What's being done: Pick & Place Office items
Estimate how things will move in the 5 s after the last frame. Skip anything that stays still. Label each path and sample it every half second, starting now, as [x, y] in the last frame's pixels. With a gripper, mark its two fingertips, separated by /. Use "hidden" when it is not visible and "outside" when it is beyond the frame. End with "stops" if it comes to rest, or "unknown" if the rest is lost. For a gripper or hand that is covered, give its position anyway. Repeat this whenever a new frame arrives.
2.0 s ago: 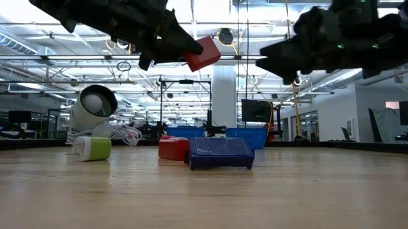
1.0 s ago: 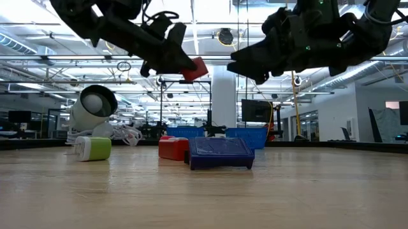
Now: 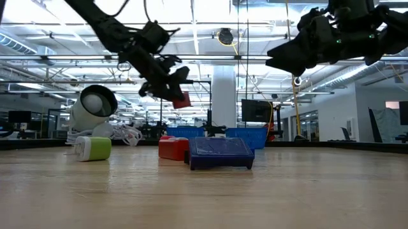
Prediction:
red plug adapter: [181, 100] [190, 123] hidden hidden hidden hidden hidden hidden hidden hidden hidden
robot's left gripper: [178, 101]/[183, 100] [188, 125]/[194, 123] [192, 127]/[200, 124] [193, 119]/[205, 115] [179, 89]/[188, 85] [169, 111]/[180, 106] [163, 125]/[174, 122] [161, 136]/[174, 134] [159, 133]/[180, 131] [159, 143]/[178, 142] [153, 145]/[169, 146]

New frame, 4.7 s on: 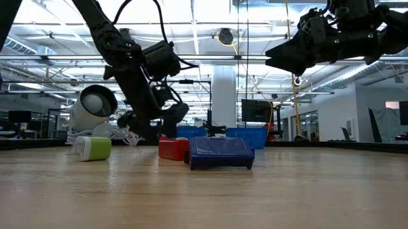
robot's left gripper: [159, 143]/[177, 142] [153, 146]/[167, 147] [159, 143]/[173, 143] stops

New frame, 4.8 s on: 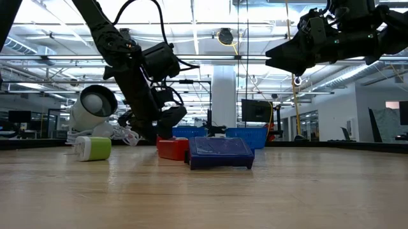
pink plug adapter: [166, 142] [166, 142] [166, 142] [166, 142] [166, 142] [166, 142] [171, 129] [176, 116] [180, 113] [182, 117] [183, 125]
robot's left gripper: [160, 143]/[172, 144] [159, 144]/[172, 144] [160, 144]/[172, 145] [159, 144]/[171, 145] [159, 144]/[171, 145] [159, 144]/[170, 145] [160, 144]/[170, 145] [168, 127]/[176, 126] [181, 102]/[189, 100] [178, 118]/[186, 116] [181, 129]/[189, 127]

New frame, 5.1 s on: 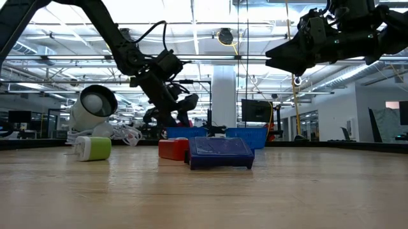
robot's left gripper: [180, 129]/[190, 126] [182, 127]/[192, 124] [190, 102]/[197, 98] [158, 101]/[165, 93] [119, 90]/[122, 73] [97, 122]/[112, 109] [82, 151]/[101, 149] [90, 154]/[104, 155] [83, 156]/[95, 156] stops
robot's right gripper: [266, 59]/[265, 67] [266, 59]/[265, 67] [266, 59]/[265, 67] [266, 59]/[265, 67] [266, 58]/[265, 67] [268, 56]/[265, 66] [271, 54]/[267, 65] [273, 52]/[268, 64] [273, 56]/[268, 67] stops

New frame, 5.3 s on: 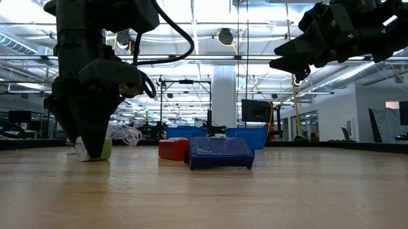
green and white charger: [93, 149] [93, 149] [94, 149] [96, 149] [98, 148] [131, 111] [168, 78] [182, 92] [192, 111] [192, 117] hidden
robot's left gripper: [85, 156]/[94, 156] [84, 156]/[96, 156] [85, 156]/[95, 156] [87, 155]/[100, 155] [93, 154]/[102, 154] [129, 118]/[139, 114] [170, 83]/[178, 79] [187, 79]/[193, 75] [193, 116]/[200, 113] [192, 120]/[198, 117] [190, 120]/[199, 116]

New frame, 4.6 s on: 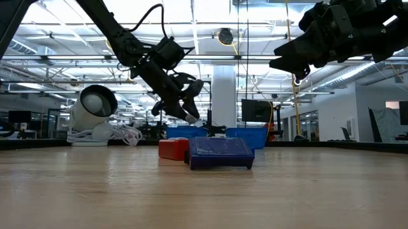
robot's left gripper: [192, 120]/[199, 117] [190, 120]/[199, 116] [198, 89]/[205, 83] [191, 95]/[193, 91] [187, 106]/[188, 106] [183, 125]/[185, 127] [180, 148]/[178, 154] [177, 154]/[181, 155] [177, 152]/[187, 152] [178, 150]/[188, 151] [180, 148]/[189, 149]

